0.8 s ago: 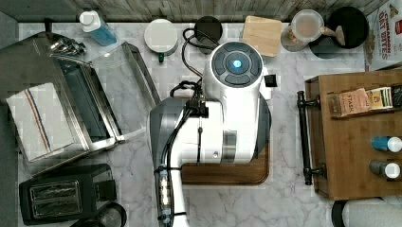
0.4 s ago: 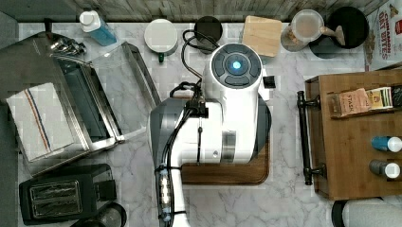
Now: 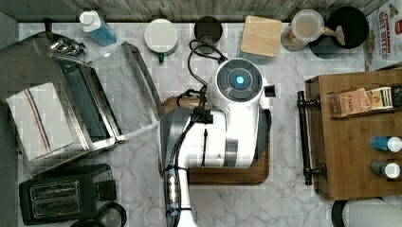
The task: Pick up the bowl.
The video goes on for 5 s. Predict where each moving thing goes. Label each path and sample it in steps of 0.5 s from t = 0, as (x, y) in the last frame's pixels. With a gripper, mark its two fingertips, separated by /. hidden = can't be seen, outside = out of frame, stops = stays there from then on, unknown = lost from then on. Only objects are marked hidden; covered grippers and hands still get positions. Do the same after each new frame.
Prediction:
gripper: (228, 110)/(224, 107) (247, 142)/(241, 135) (282, 152)/(268, 129) (282, 160)/(268, 134) (274, 161)/(262, 136) (271, 161)/(262, 135) (273, 162)/(264, 138) (272, 156)/(263, 135) (270, 147)/(267, 141) (266, 151)/(264, 147) (267, 155)/(264, 150)

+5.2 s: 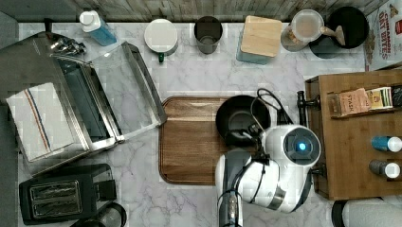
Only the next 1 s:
black bowl: (243, 122) (217, 90) (200, 91)
gripper: (267, 144)/(264, 139) (245, 103)/(240, 99) (233, 102)/(227, 100)

